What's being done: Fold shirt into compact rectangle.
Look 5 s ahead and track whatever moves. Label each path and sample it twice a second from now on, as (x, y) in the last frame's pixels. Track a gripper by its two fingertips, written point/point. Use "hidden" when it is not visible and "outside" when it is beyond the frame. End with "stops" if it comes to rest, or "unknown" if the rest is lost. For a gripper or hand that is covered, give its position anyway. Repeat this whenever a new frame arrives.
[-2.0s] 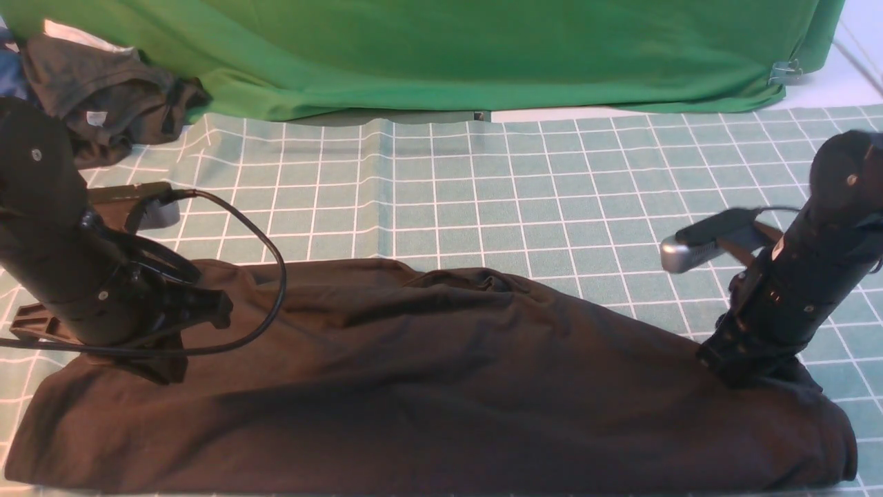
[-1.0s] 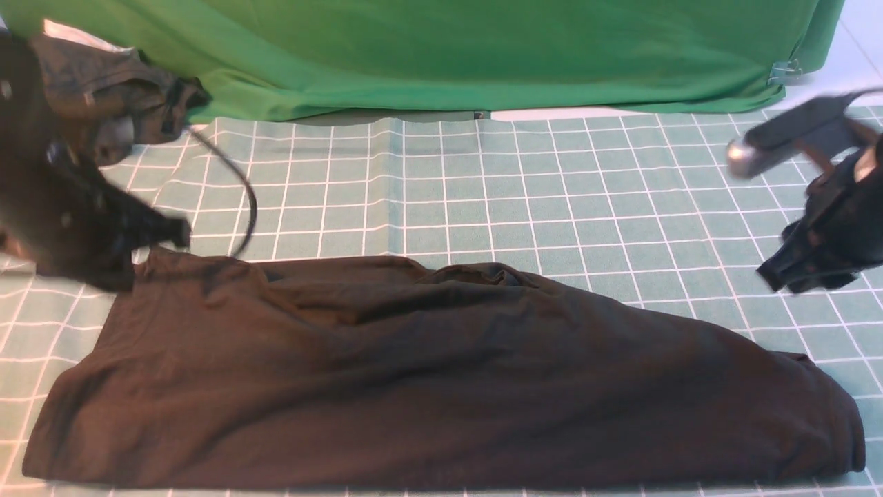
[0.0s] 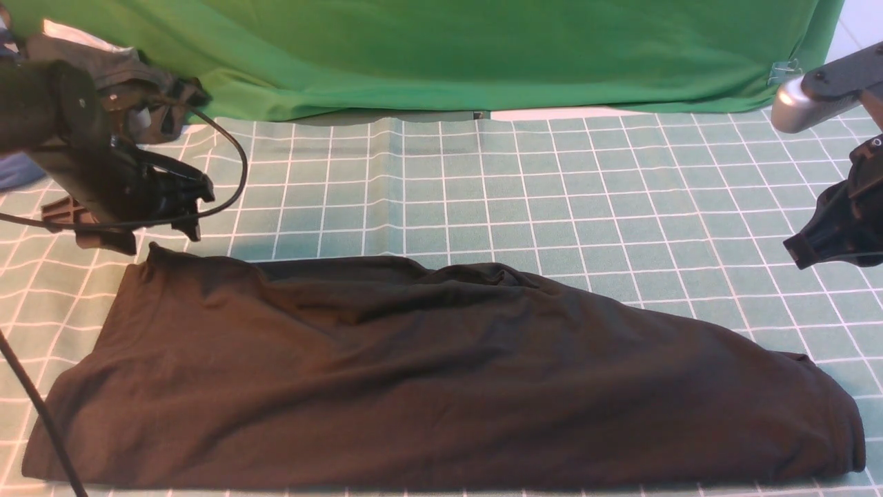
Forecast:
dark shirt: (421, 382) (421, 382) (407, 377) (392, 370) (393, 372) (395, 374) (395, 374) (397, 373) (402, 373) (406, 372) (414, 370)
robot's left gripper: (138, 246)/(191, 236) (168, 256)/(170, 256) (104, 224)/(105, 224) (94, 225)/(95, 225) (41, 185)/(88, 180) (189, 266)/(190, 266) (193, 433)/(193, 433) (195, 428)/(196, 428) (191, 430)/(192, 430) (172, 353)/(173, 353) (164, 333)/(165, 333)
robot's right gripper: (798, 250)/(801, 249) (798, 250)/(801, 249) (797, 250)/(801, 248) (797, 249)/(801, 247) (798, 281)/(838, 266) (807, 342)/(858, 333) (762, 390)/(797, 386) (783, 356)/(787, 355) (797, 356)/(840, 349) (772, 392)/(841, 386) (778, 401)/(787, 400)

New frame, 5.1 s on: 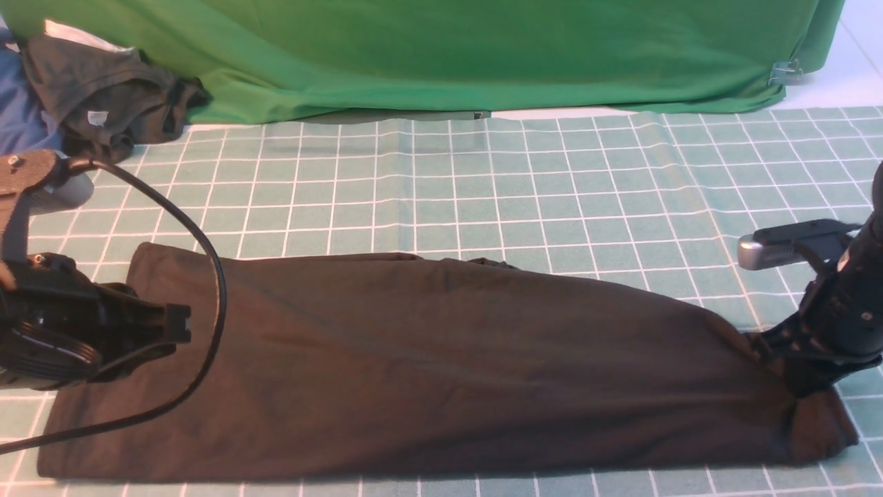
dark shirt: (415, 370) (489, 370) (488, 370) (415, 371) (371, 371) (364, 373) stops
robot's left gripper: (164, 337)/(165, 337) (164, 342)/(165, 342) (153, 355)/(154, 355) (61, 376)/(62, 376) (9, 339)/(10, 339) (7, 340)/(8, 339) (68, 339)/(69, 338) (258, 377)/(259, 377) (243, 466)/(244, 466) (207, 363)/(208, 363) (186, 394)/(187, 394)
robot's right gripper: (789, 396)/(797, 395) outside (740, 274)/(748, 274) (416, 261)/(424, 262) (226, 341)/(235, 341) (150, 357)/(196, 357) (283, 206)/(295, 203) (492, 334)/(494, 332) (526, 455)/(528, 454) (516, 409)/(518, 408) (471, 436)/(473, 435)

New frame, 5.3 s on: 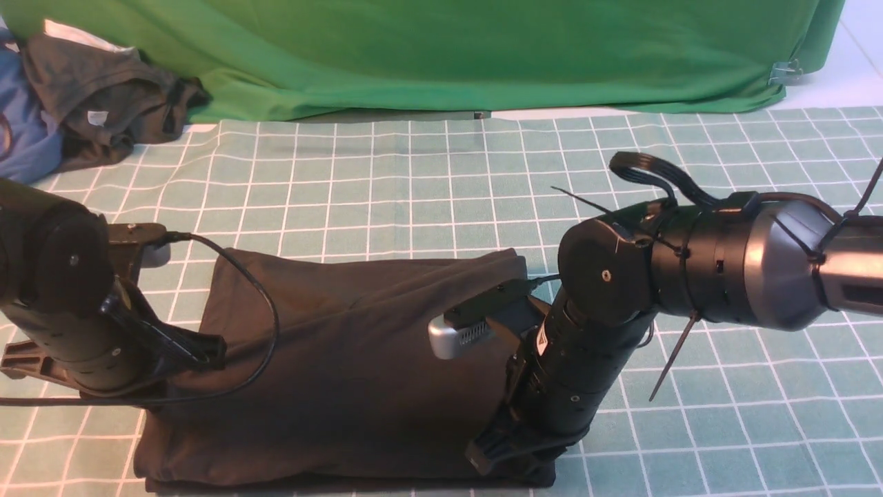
dark shirt: (362, 374) (362, 374) (363, 374) (364, 373) (365, 372) (378, 357) (423, 310) (433, 302) stops
robot's left gripper: (154, 396)/(155, 396) (111, 323)/(113, 323) (120, 324)/(122, 323) (120, 325)/(122, 325) (127, 324)/(129, 324) (128, 324)/(129, 324) (131, 313)/(132, 312) (159, 327)/(161, 327) (137, 300)/(139, 300) (128, 280)/(130, 279) (73, 280)/(75, 280)
robot's right gripper: (500, 476)/(502, 474) (554, 274)/(559, 273) (509, 245)/(540, 241) (483, 276)/(519, 275) (488, 275)/(502, 274) (487, 241)/(491, 240) (549, 209)/(557, 210) (623, 66)/(631, 66) outside outside outside

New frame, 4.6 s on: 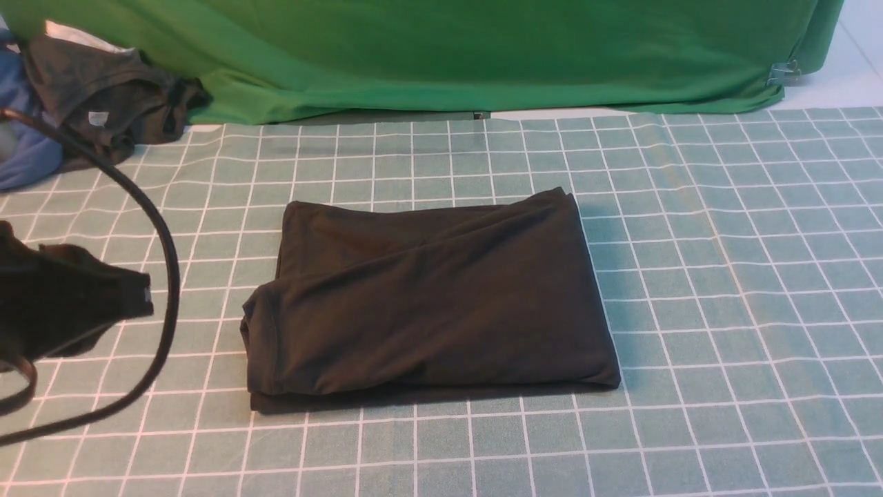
robot's left gripper: (132, 291)/(133, 290) (49, 277)/(51, 277) outside outside (36, 424)/(39, 424) (34, 421)/(36, 421) stops

